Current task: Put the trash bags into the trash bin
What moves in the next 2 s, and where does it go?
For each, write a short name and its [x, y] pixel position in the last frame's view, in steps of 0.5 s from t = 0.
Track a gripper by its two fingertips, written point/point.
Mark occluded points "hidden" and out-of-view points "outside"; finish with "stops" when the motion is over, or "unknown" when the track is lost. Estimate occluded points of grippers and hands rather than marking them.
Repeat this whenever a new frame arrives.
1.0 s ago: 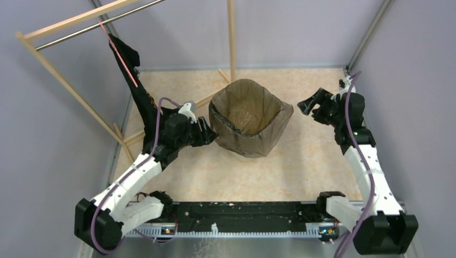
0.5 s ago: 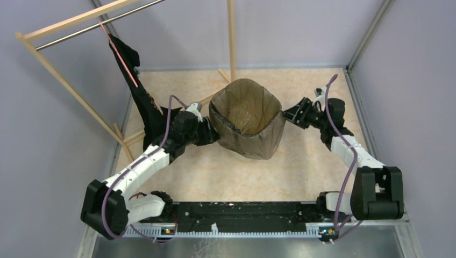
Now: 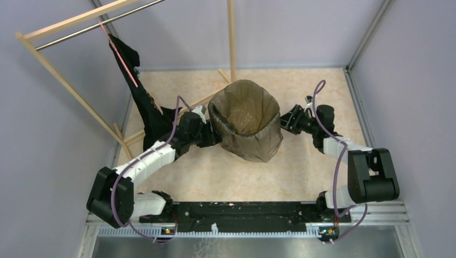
robot's left gripper: [215, 140]/[222, 139] [211, 141]/[220, 140] [206, 137]/[220, 137] [154, 98]/[173, 123] [135, 100]/[159, 120]
robot's right gripper: [273, 121]/[278, 124] [282, 123]/[290, 128] [298, 115]/[316, 119] [318, 106]/[339, 97] [326, 108]/[350, 98]

